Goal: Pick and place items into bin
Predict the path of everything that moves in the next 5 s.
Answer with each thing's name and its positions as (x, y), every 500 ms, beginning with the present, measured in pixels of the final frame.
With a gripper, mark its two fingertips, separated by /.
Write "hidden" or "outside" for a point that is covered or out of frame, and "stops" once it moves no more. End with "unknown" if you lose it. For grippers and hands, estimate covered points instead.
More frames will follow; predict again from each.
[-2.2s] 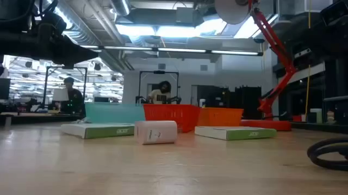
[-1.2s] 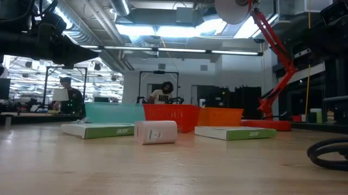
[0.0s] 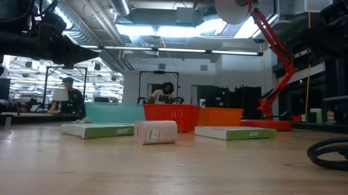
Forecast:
robot's left gripper: (97, 56)/(97, 56) (97, 56)/(97, 56) (97, 56)/(97, 56) (97, 56)/(97, 56) (97, 56)/(97, 56) (97, 57)/(97, 56) (95, 53)/(95, 53) (92, 54)/(92, 54) (98, 69)/(98, 69) (82, 84)/(81, 84) (82, 95)/(78, 96)
robot's right gripper: (301, 40)/(301, 40) (301, 40)/(301, 40) (301, 40)/(301, 40) (301, 40)/(301, 40) (298, 41)/(298, 41) (297, 41)/(297, 41) (293, 42)/(293, 42) (283, 38)/(283, 38) (275, 49)/(275, 49) (275, 54)/(275, 54) (275, 54)/(275, 54)

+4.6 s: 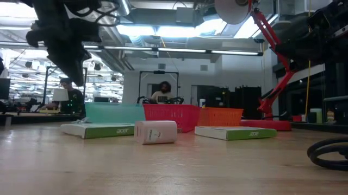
white coiled cable: (88, 123) (88, 123) (88, 123) (88, 123) (88, 122) (89, 121) (98, 89) (126, 56) (127, 51) (130, 49) (136, 58)
robot's left gripper: (80, 87)/(79, 86) (82, 98)/(77, 99) (80, 114)/(71, 118) (84, 122)/(74, 127) (82, 127)/(76, 130) (79, 124)/(78, 124) (91, 94)/(90, 94) (123, 66)/(122, 65) (127, 59)/(126, 59) (130, 61)/(130, 60) (131, 69)/(131, 69)

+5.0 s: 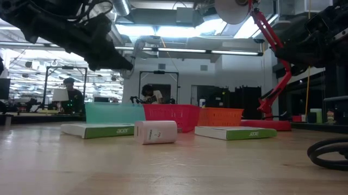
white coiled cable: (136, 57) (129, 68) (125, 79) (120, 99) hidden hidden hidden hidden hidden hidden hidden
robot's left gripper: (131, 69)/(131, 68) (126, 79)/(127, 79) (118, 84)/(118, 85) (114, 105)/(115, 105) (113, 110)/(114, 111) (113, 109)/(115, 110) (128, 82)/(129, 82) (134, 55)/(134, 55) (131, 42)/(131, 42) (109, 58)/(109, 58) (101, 64)/(100, 64)
robot's right gripper: (276, 59)/(276, 59) (272, 61)/(272, 61) (270, 62)/(270, 62) (270, 62)/(270, 62) (270, 62)/(270, 62) (270, 62)/(270, 62) (270, 62)/(270, 62) (271, 70)/(271, 70) (275, 67)/(275, 67) (278, 65)/(278, 65) (279, 66)/(279, 66)

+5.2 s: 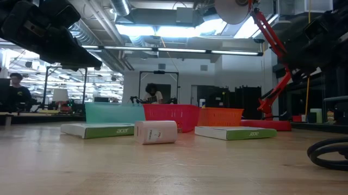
robot's right gripper: (283, 64)/(283, 64) (307, 68)/(307, 68) (330, 68)/(330, 68) outside outside outside outside outside outside outside outside

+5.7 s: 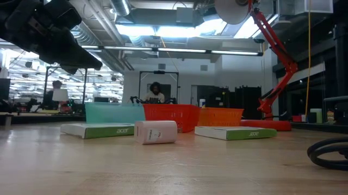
green USB charger: hidden hidden hidden (347, 70) (334, 51) (307, 29) (272, 30) (244, 48) (231, 72) (219, 97) (218, 100)
robot's left gripper: (101, 65)/(100, 65) (100, 65)/(100, 65) (100, 65)/(100, 65) (100, 65)/(100, 65) (100, 65)/(100, 65) (97, 64)/(96, 64) (96, 64)/(96, 64) (106, 65)/(106, 65) (114, 65)/(114, 65) stops
robot's right gripper: outside outside outside outside (343, 53)/(328, 61) (302, 35)/(293, 44) (267, 34)/(263, 41) (231, 57)/(233, 61) (212, 87)/(217, 88) (214, 100)/(220, 100) (211, 107)/(217, 107)

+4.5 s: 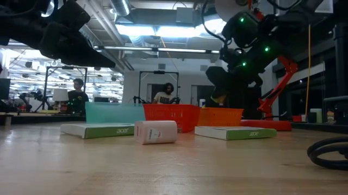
green USB charger: (219, 97) (218, 100) (217, 103) (216, 105) hidden hidden hidden hidden hidden hidden hidden
robot's left gripper: (115, 65)/(115, 65) (114, 65)/(114, 65) (115, 65)/(114, 65) (115, 65)/(114, 65) (115, 65)/(114, 65) (115, 65)/(114, 65) (112, 63)/(112, 63) (94, 56)/(94, 56) (93, 64)/(93, 64) (91, 69)/(91, 68) (87, 69)/(87, 69)
robot's right gripper: (214, 100)/(220, 100) (211, 107)/(217, 107) (211, 108)/(218, 108) (210, 107)/(218, 106) (205, 98)/(216, 98) (202, 82)/(208, 83) (194, 58)/(194, 59) (196, 55)/(196, 55) (197, 53)/(197, 53) (197, 52)/(197, 52) (191, 42)/(191, 42)

